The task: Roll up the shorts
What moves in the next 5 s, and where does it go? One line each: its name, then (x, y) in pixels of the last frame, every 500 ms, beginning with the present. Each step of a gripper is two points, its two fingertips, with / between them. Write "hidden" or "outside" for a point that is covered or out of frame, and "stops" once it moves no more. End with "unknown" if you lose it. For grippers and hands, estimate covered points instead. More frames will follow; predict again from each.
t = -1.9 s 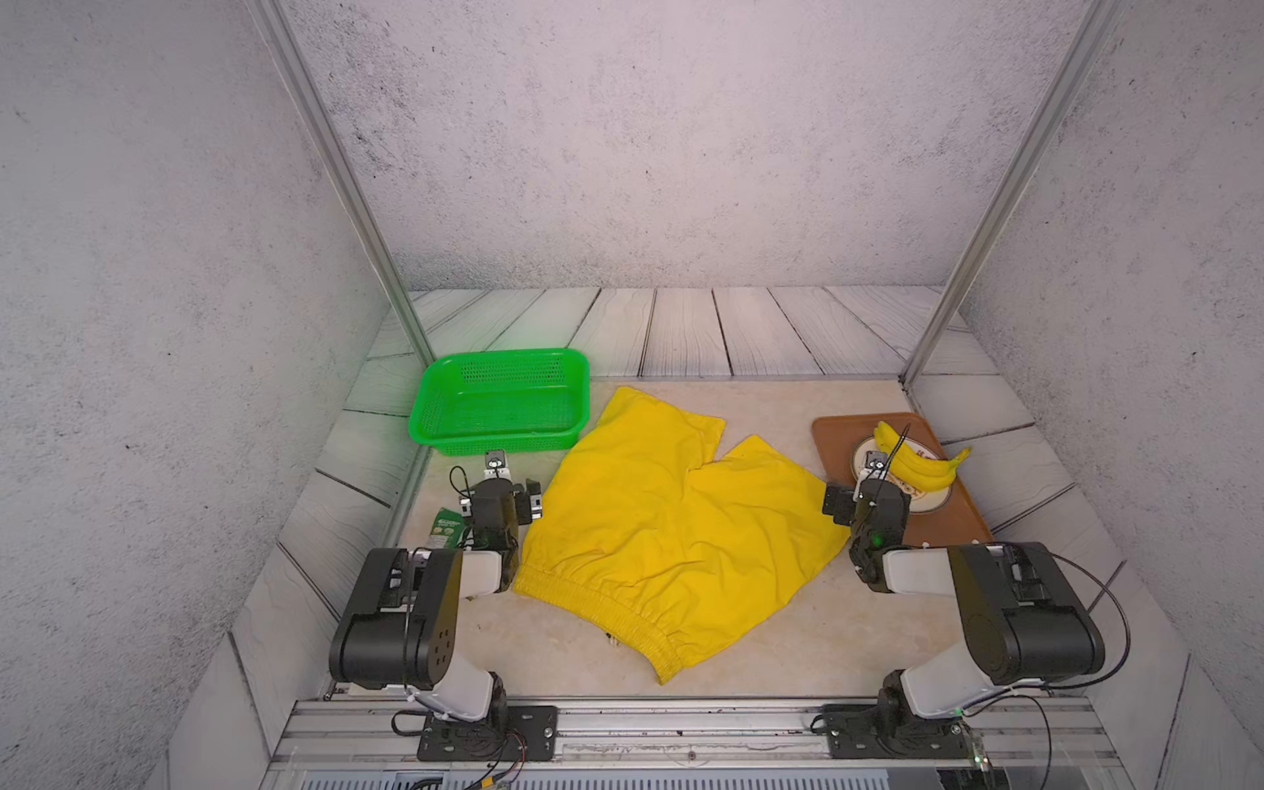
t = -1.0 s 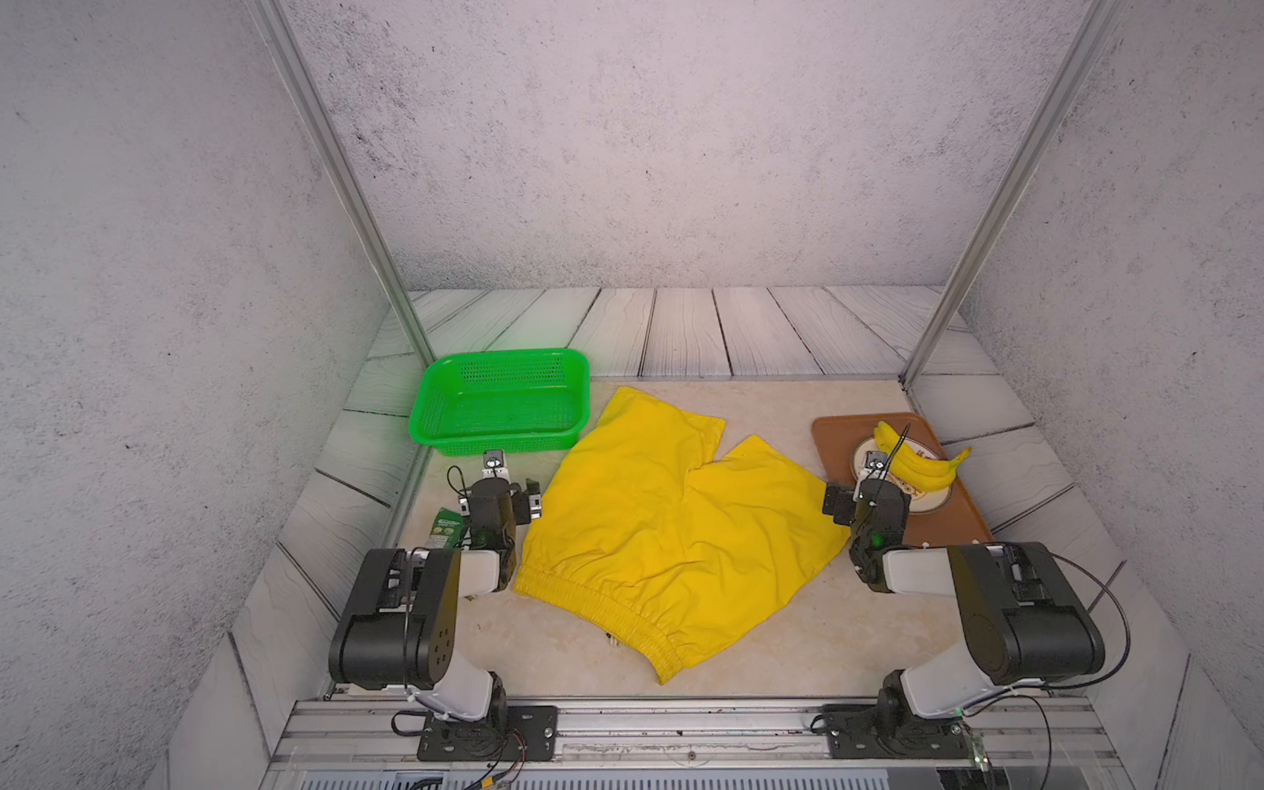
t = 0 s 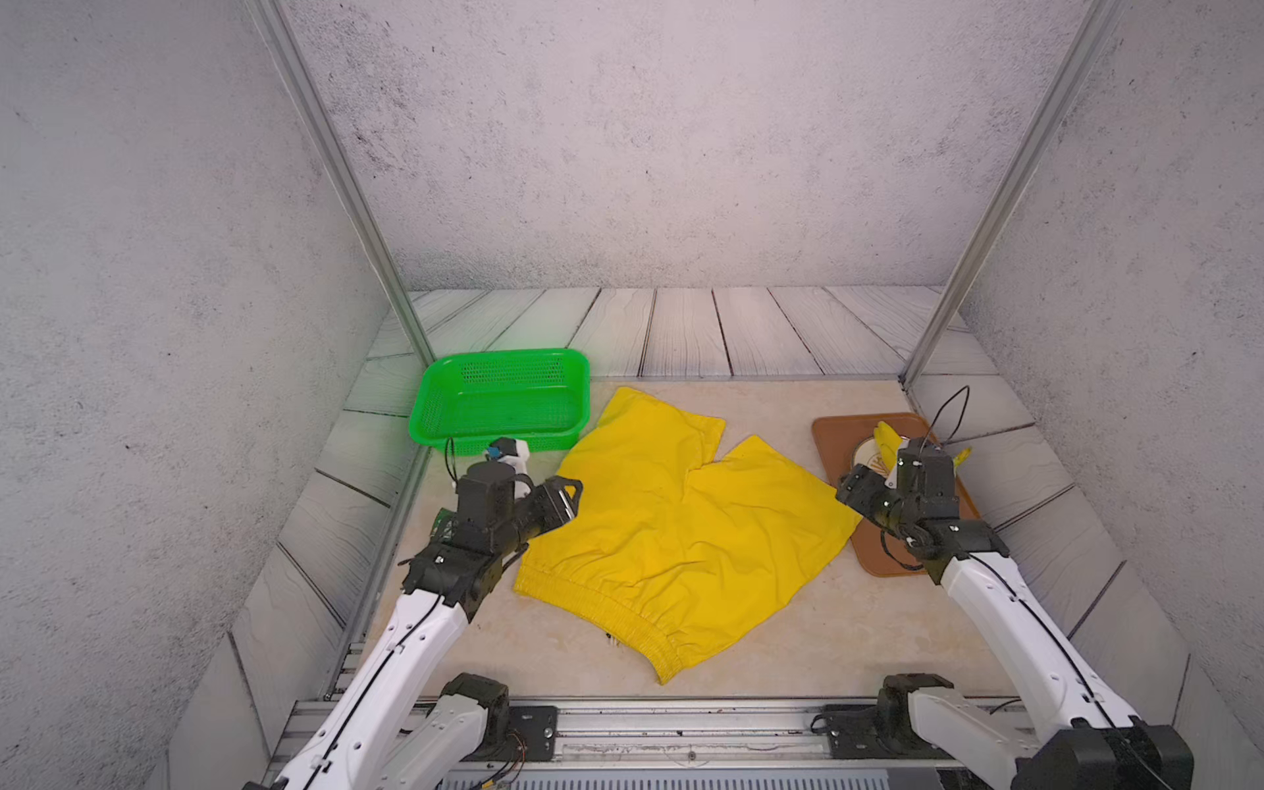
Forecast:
yellow shorts: (677, 533) (677, 533) (677, 533) (677, 531) (677, 529) (677, 528) (679, 526) (685, 521) (691, 520) (672, 516) (673, 504)
robot's left gripper: (555, 495)/(579, 484) (648, 630)/(672, 645) (656, 650)/(686, 680) (661, 653)/(673, 667) (663, 654)/(667, 658) (662, 652)/(667, 657) (662, 651)/(667, 655) (699, 652)/(703, 657) (669, 644)/(674, 648) (589, 613)/(595, 613) (589, 601)/(595, 600)
robot's right gripper: (842, 477)/(877, 501) (816, 535)/(845, 555) (811, 551)/(839, 571) (812, 550)/(842, 571) (842, 513)/(872, 537) (847, 512)/(871, 535) (848, 520)/(849, 520) (885, 454)/(886, 455) (829, 399)/(830, 399) (734, 391)/(735, 392) (734, 374)/(734, 374)

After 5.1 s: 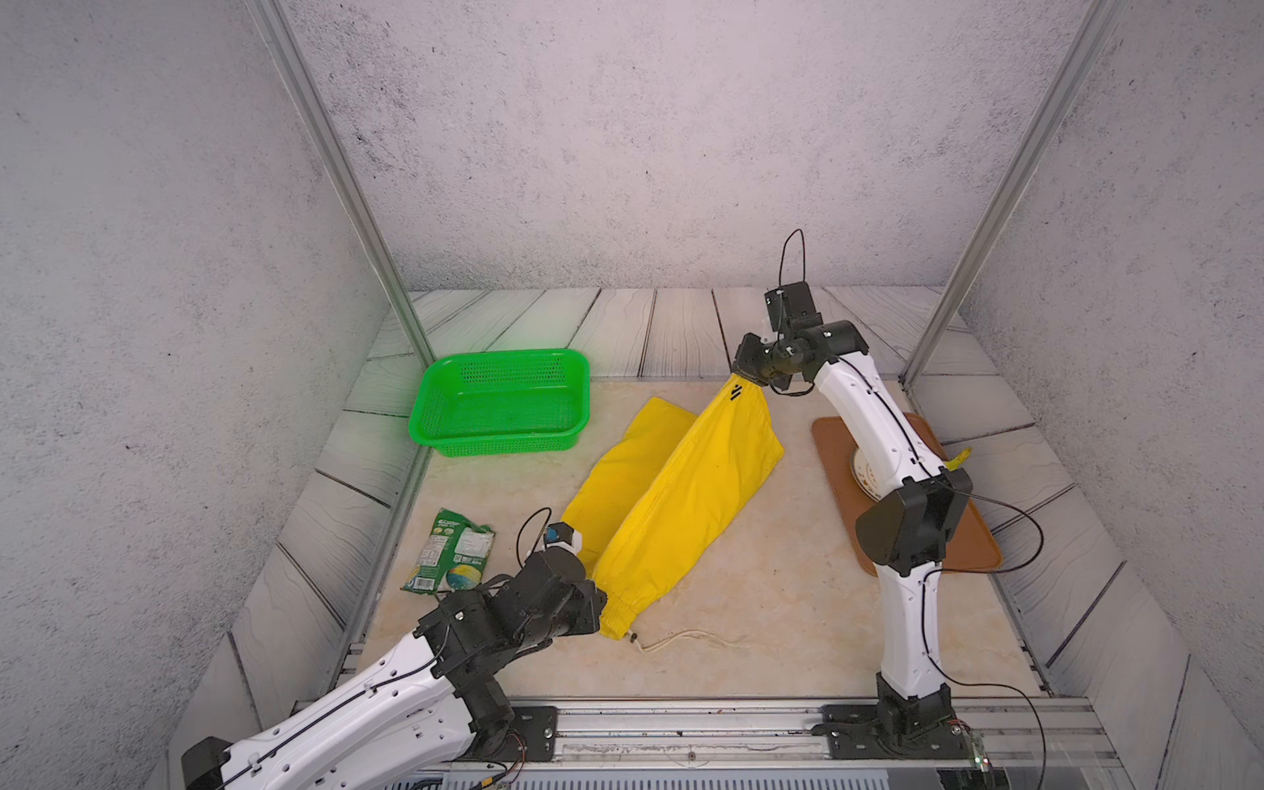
yellow shorts: (673, 502) (705, 504) (729, 519) (718, 525) (713, 522) (711, 521) (707, 523) (707, 523) (685, 492) stops
robot's left gripper: (598, 599)/(604, 598) (703, 624)/(709, 627) (671, 629)/(676, 631) (609, 606)/(615, 606) (592, 600)/(615, 600) (569, 602)/(605, 601) (593, 573)/(628, 576) (581, 619)/(611, 621) (617, 611)/(638, 611) (618, 599)/(644, 600) (587, 592)/(623, 590)
robot's right gripper: (740, 368)/(740, 368) (867, 380)/(868, 380) (827, 374)/(827, 374) (759, 400)/(759, 400) (765, 391)/(769, 393) (749, 396)/(769, 403) (737, 502)/(756, 506) (743, 537)/(760, 542) (728, 486)/(744, 490) (727, 497)/(744, 499) (685, 563)/(698, 561)

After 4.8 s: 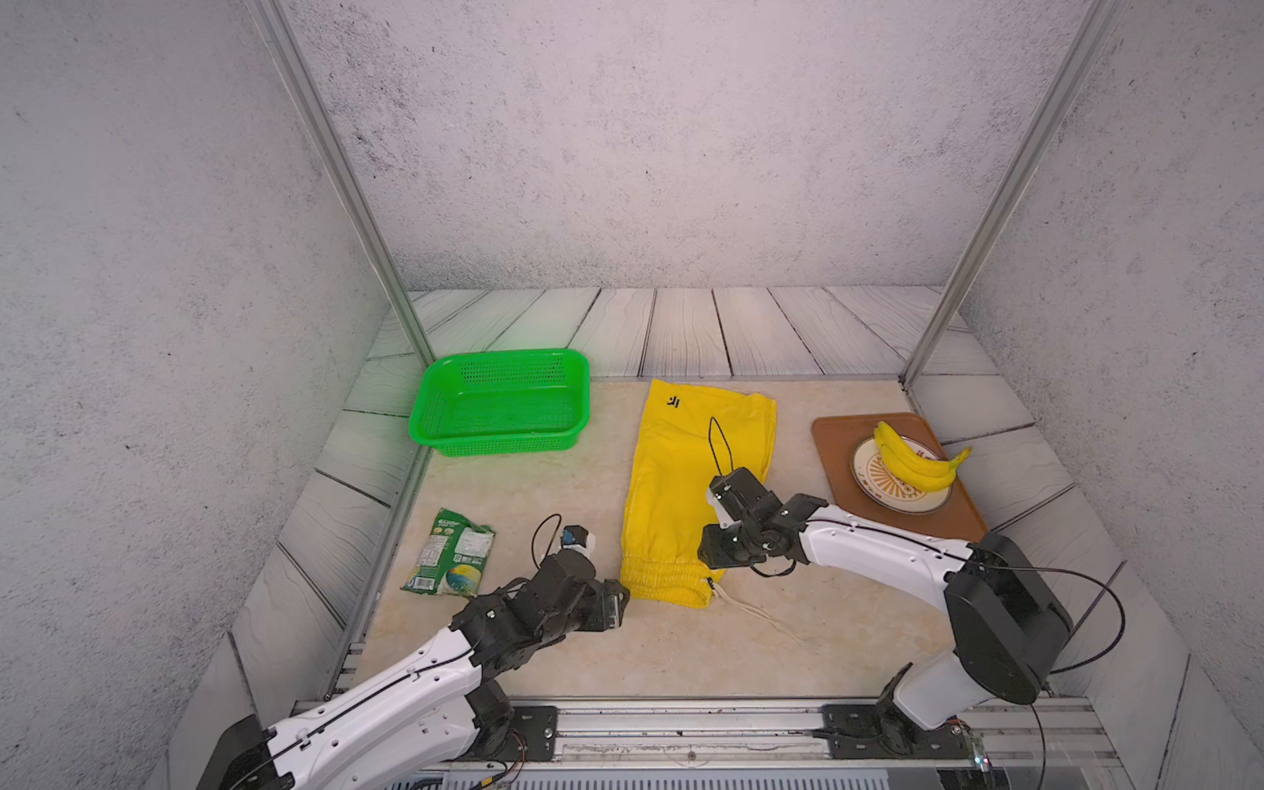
robot's left gripper: (592, 594)/(627, 594) (589, 585)/(627, 581) (616, 591)/(651, 586) (647, 580)/(654, 579) (647, 578)/(655, 577) (649, 575)/(656, 573) (643, 575)/(650, 573) (643, 574)/(650, 572) (649, 570)/(656, 568) (646, 565)/(653, 563) (606, 580)/(629, 568)
robot's right gripper: (699, 554)/(715, 553) (691, 568)/(701, 568) (700, 577)/(710, 577) (699, 574)/(715, 574) (693, 599)/(720, 579) (675, 611)/(697, 577) (665, 611)/(693, 574) (659, 615)/(688, 576) (659, 620)/(691, 574) (675, 589)/(683, 578) (652, 604)/(654, 597)

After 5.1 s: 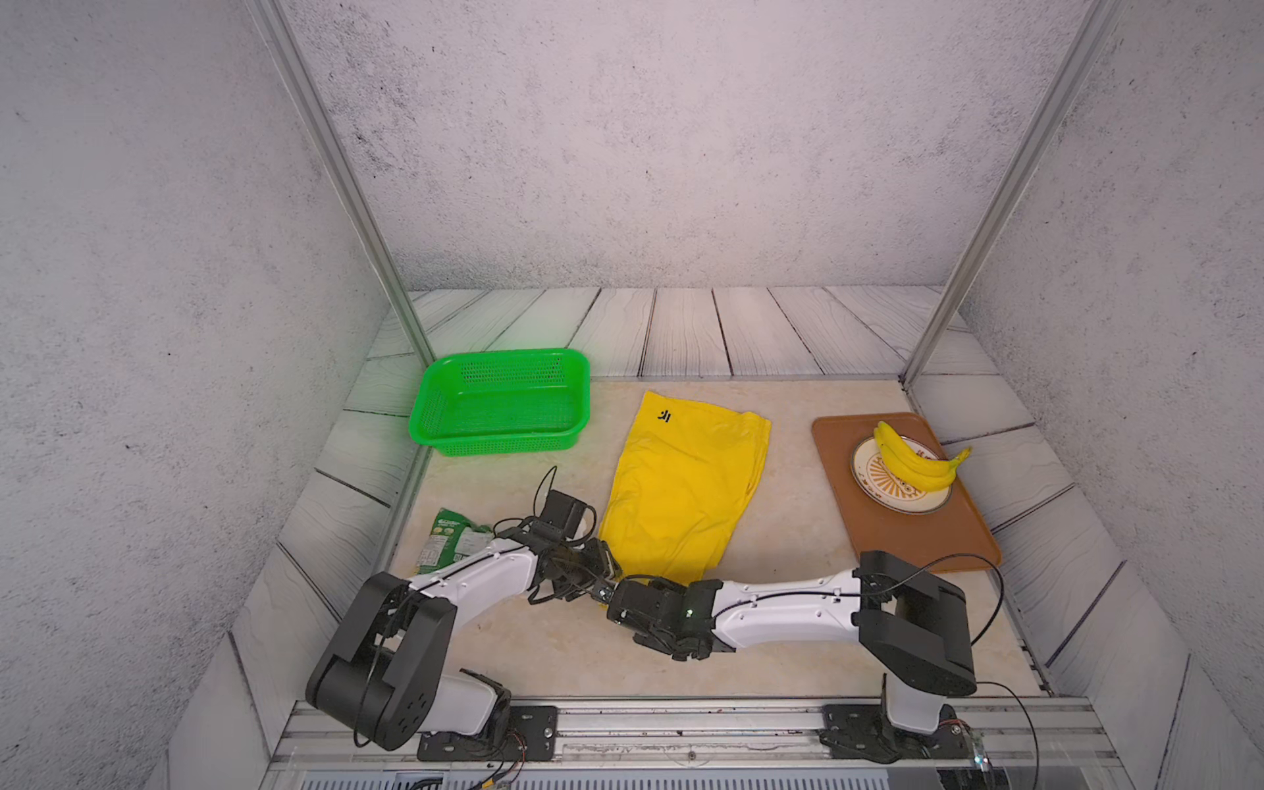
robot's left gripper: (596, 584)/(620, 571) (545, 575)/(581, 552) (551, 592)/(567, 580) (562, 599)/(589, 579) (583, 574)/(600, 563) (598, 559)/(600, 558) stops
robot's right gripper: (648, 607)/(650, 600) (627, 604)/(629, 598) (625, 604)/(629, 602) (628, 599)/(631, 597) (631, 591)/(637, 589) (643, 586)/(653, 581) (647, 605)/(663, 593) (635, 612)/(655, 592) (649, 588)/(653, 585) (663, 577)/(684, 557) (631, 623)/(647, 587)

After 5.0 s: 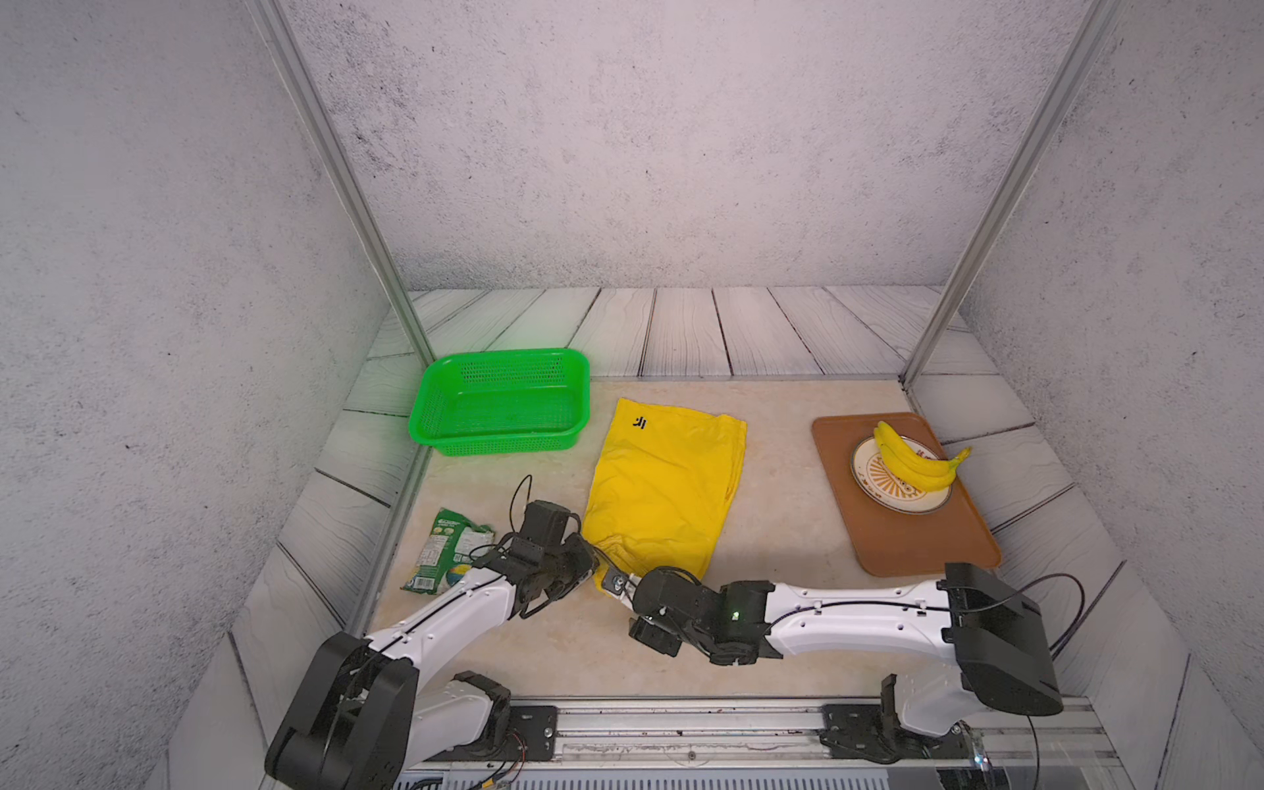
robot's left gripper: (594, 564)/(596, 562) (597, 560)/(599, 558) (598, 558)/(599, 556) (587, 564)/(591, 559) (560, 581)/(581, 556) (541, 570)/(568, 543) (553, 589)/(580, 563) (569, 571)/(598, 544) (598, 540)/(612, 528) (606, 540)/(609, 538) (590, 557)/(593, 554)
robot's right gripper: (632, 621)/(649, 584) (630, 619)/(650, 577) (635, 602)/(653, 568) (642, 586)/(645, 580) (641, 600)/(643, 594) (632, 597)/(634, 592) (627, 577)/(629, 577) (630, 573)/(632, 573) (639, 560)/(645, 560) (655, 559)/(667, 555) (680, 564)/(695, 555)

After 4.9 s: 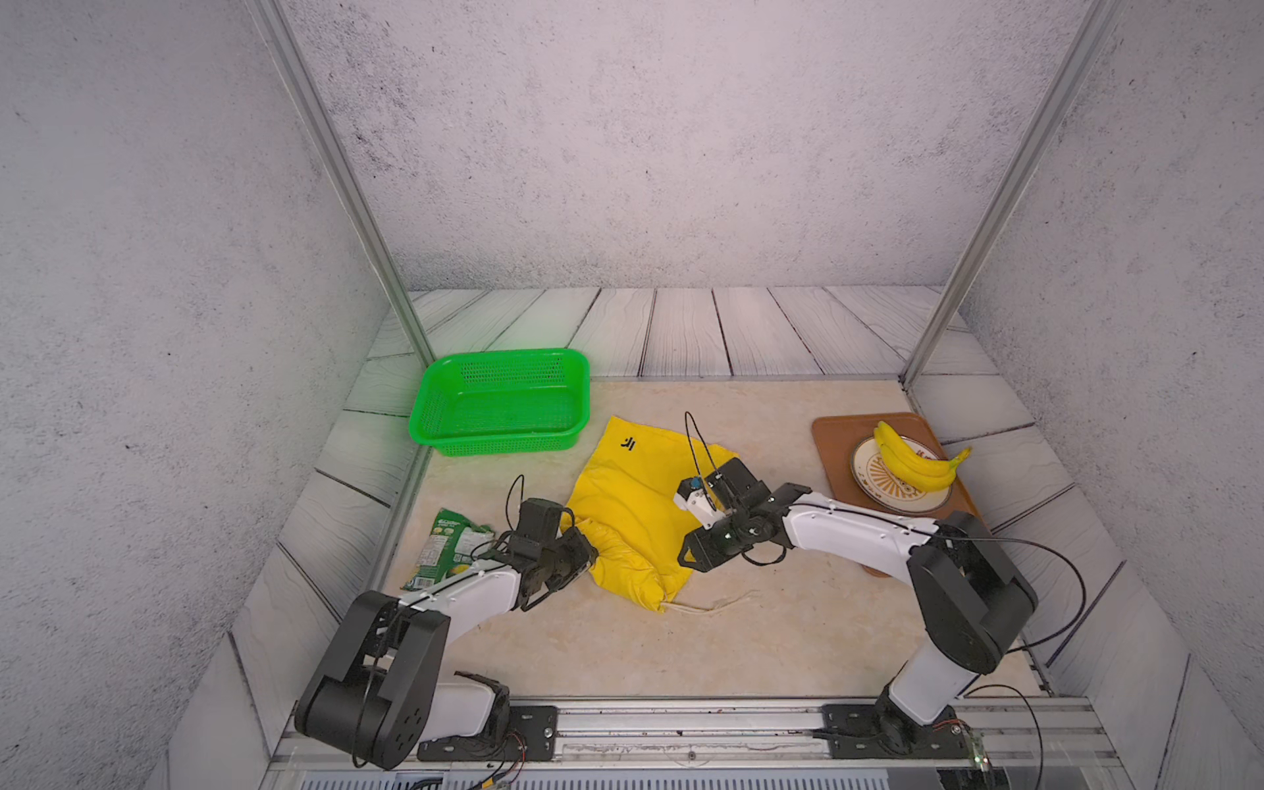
yellow shorts: (652, 508) (647, 506) (644, 506) (641, 507) (638, 513) (634, 527) (631, 530) (631, 531) (636, 529) stops
robot's left gripper: (592, 556)/(595, 553) (587, 561)/(590, 558) (587, 561)/(590, 558) (588, 562)/(591, 559) (569, 576)/(594, 550) (549, 582)/(582, 552) (540, 560)/(574, 529) (546, 590)/(579, 558) (575, 557)/(578, 554) stops
robot's right gripper: (678, 563)/(692, 556) (653, 596)/(671, 570) (610, 608)/(627, 567) (618, 611)/(631, 570) (624, 592)/(627, 583) (618, 605)/(621, 597) (616, 597)/(619, 594) (615, 595)/(618, 593) (622, 590)/(631, 582) (635, 603)/(654, 570) (615, 617)/(635, 564)

